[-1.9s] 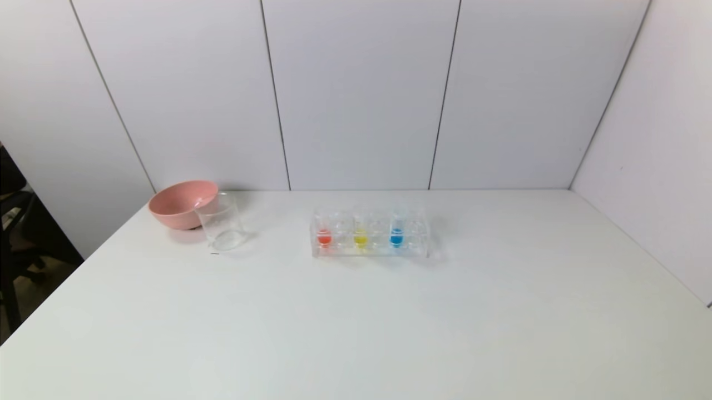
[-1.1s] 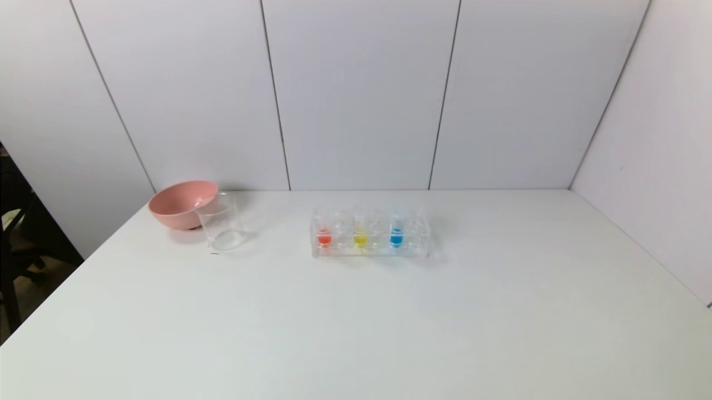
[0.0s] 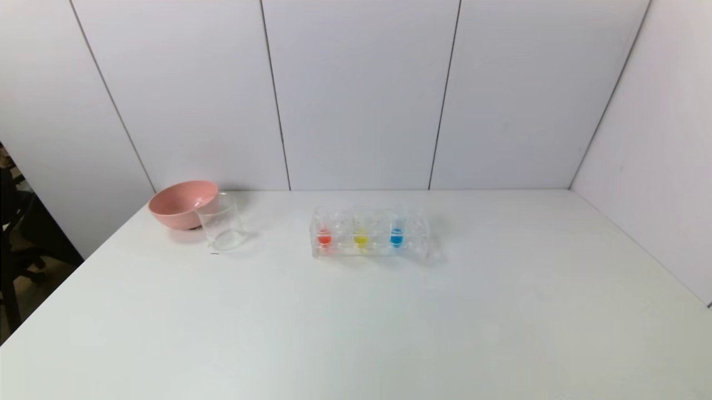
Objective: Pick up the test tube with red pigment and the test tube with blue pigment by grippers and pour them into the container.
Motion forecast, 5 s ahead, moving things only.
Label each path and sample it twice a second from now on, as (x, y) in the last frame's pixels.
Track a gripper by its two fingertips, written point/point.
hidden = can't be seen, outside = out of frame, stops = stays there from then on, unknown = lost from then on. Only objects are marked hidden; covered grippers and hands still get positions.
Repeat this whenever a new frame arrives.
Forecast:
robot's left gripper: outside (19, 108)/(93, 113) (112, 106)/(174, 112) (191, 122)/(233, 133) (237, 144)/(261, 164) (261, 155)/(270, 185) (280, 167)/(285, 199) (301, 179)/(306, 209) (313, 189)/(318, 217) (320, 196)/(324, 223) (324, 202)/(328, 228)

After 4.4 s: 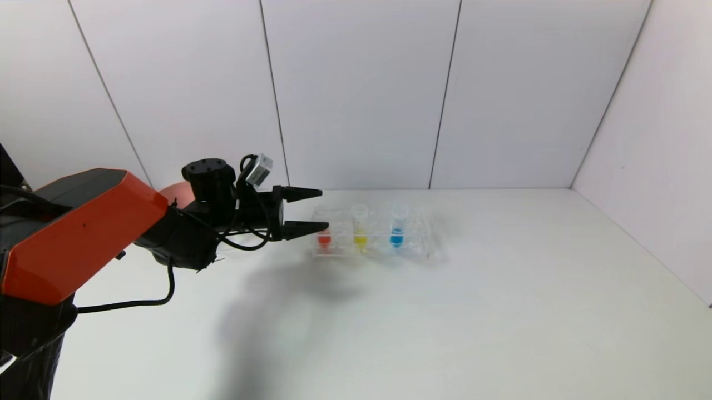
test tube with red pigment: (323, 228) (323, 228) (323, 227) (323, 227) (323, 226) (323, 226) (322, 221) (321, 210) (318, 193) (303, 175) (284, 166)
robot's left gripper: (319, 195)/(323, 222) (323, 201)/(328, 227) (327, 204)/(331, 229) (329, 206)/(333, 230) (331, 214)/(333, 221) (332, 215)/(333, 221) (333, 212)/(334, 218) (331, 199)/(332, 205) (327, 181)/(329, 187) (315, 161)/(317, 166) (288, 140)/(294, 143)

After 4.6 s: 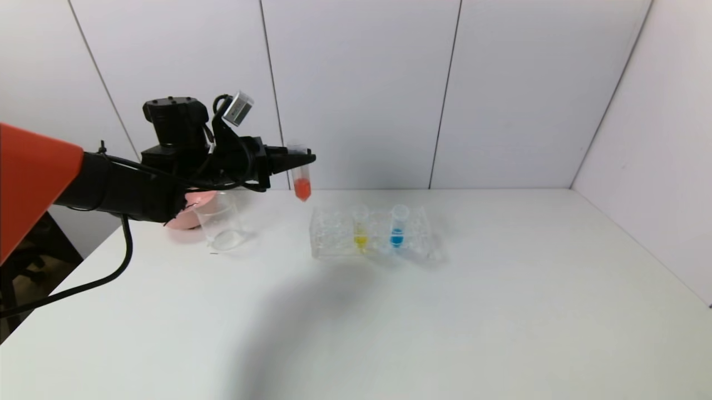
test tube with red pigment: (299, 171) (280, 164) (260, 157) (241, 151) (221, 146) (185, 143) (157, 145) (152, 149) (154, 153) stops
robot's left gripper: (310, 156)/(313, 160) (282, 140)/(289, 142) (259, 137)/(269, 138) (250, 131)/(260, 131) (229, 127)/(240, 126) (180, 123)/(191, 122) (151, 125)/(163, 124) (148, 130)/(159, 129) stops

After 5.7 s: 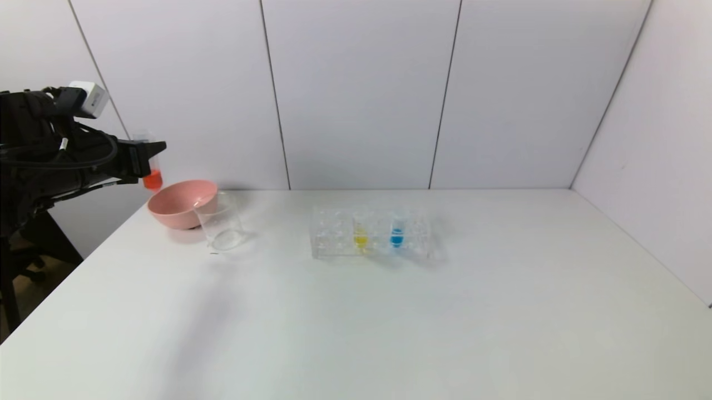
test tube with red pigment: (148, 160) (150, 165) (153, 167) (152, 168) (155, 164) (157, 162) (156, 169) (158, 173) (159, 178) (157, 189) (157, 193)
robot's left gripper: (148, 143)/(160, 145) (150, 148)/(162, 150) (156, 151)/(167, 153) (155, 153)/(165, 157) (163, 148)/(171, 155) (167, 151)/(173, 159) (168, 158)/(172, 168) (170, 164)/(172, 175) (173, 168)/(175, 179) (174, 180)/(174, 191) (174, 188)/(173, 199)

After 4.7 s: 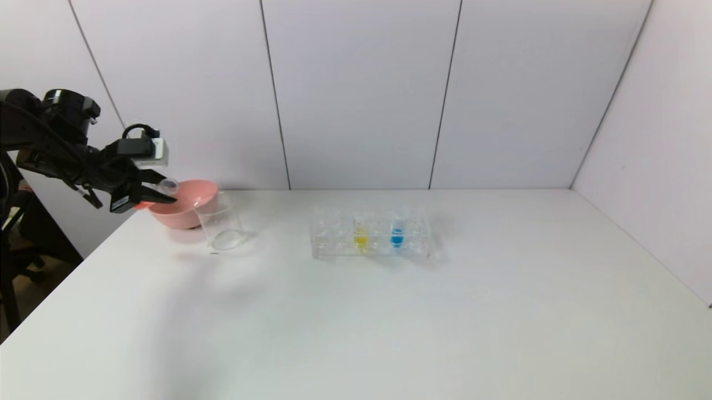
test tube with red pigment: (156, 193) (158, 193) (159, 193) (162, 190) (164, 191) (167, 192) (168, 191) stops
robot's left gripper: (172, 186)/(172, 197) (175, 189)/(174, 200) (179, 189)/(177, 200) (179, 189)/(177, 200) (181, 192)/(180, 203) stops

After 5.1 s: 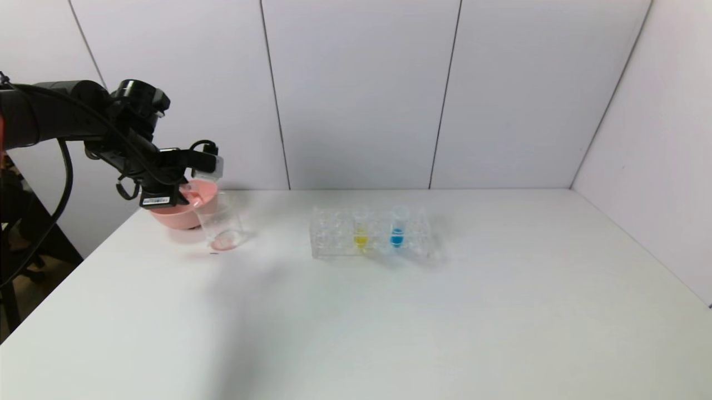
test tube with red pigment: (174, 189) (173, 188) (172, 188) (173, 188) (171, 188) (168, 188) (165, 188) (165, 188) (166, 186) (166, 165) (151, 122)
robot's left gripper: (185, 189)/(184, 200) (186, 188)/(185, 199) (186, 187)/(185, 198) (187, 187)/(186, 198) (185, 187)/(184, 198) (184, 187)/(182, 198) (182, 186)/(180, 197) (182, 186)/(179, 197) (183, 186)/(181, 197) (182, 163)/(185, 175) (167, 107)/(178, 116)

